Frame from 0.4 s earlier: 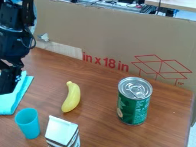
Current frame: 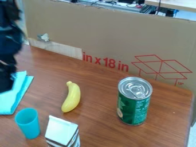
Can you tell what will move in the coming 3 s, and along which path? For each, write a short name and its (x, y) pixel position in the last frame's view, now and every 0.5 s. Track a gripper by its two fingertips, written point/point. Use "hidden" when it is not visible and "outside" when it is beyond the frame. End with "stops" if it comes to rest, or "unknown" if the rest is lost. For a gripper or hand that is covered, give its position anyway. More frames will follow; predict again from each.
turquoise folded cloth: (4, 92) (4, 92) (4, 92) (9, 87) (16, 79) (24, 71) (28, 66)
black robot gripper: (1, 91)/(0, 85) outside outside outside outside outside (9, 75)/(0, 70)

